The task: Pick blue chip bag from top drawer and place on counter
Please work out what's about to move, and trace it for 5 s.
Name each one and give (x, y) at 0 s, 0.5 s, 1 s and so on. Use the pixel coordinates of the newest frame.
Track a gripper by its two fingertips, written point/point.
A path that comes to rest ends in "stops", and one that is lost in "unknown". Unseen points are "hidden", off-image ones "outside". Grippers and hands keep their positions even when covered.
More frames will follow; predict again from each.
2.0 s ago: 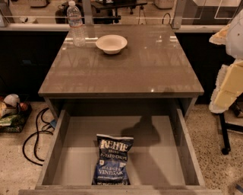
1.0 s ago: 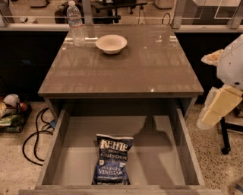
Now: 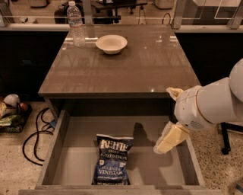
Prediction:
robot gripper: (157, 151)/(168, 90) (151, 153)/(161, 92) (134, 162)/(144, 103) (119, 171)/(128, 114) (110, 177)/(117, 122) (107, 183)/(114, 129) (107, 182)/(114, 131) (108, 177)/(115, 141) (109, 173)/(115, 149) (109, 174)/(114, 159) (109, 174)/(114, 163)

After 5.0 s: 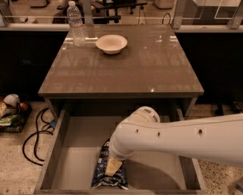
blue chip bag: (112, 165) (120, 154) (131, 141) (142, 123) (150, 94) (158, 66) (158, 47) stops
robot gripper: (109, 174)/(114, 163) (117, 162)/(121, 151) (127, 149)/(132, 137) (137, 130)/(143, 117) (146, 101)/(152, 88) (155, 72)/(161, 58) (156, 50)/(161, 38) (155, 50)/(161, 39) (155, 48)/(160, 38) (156, 47)/(160, 38) (155, 48)/(159, 39)

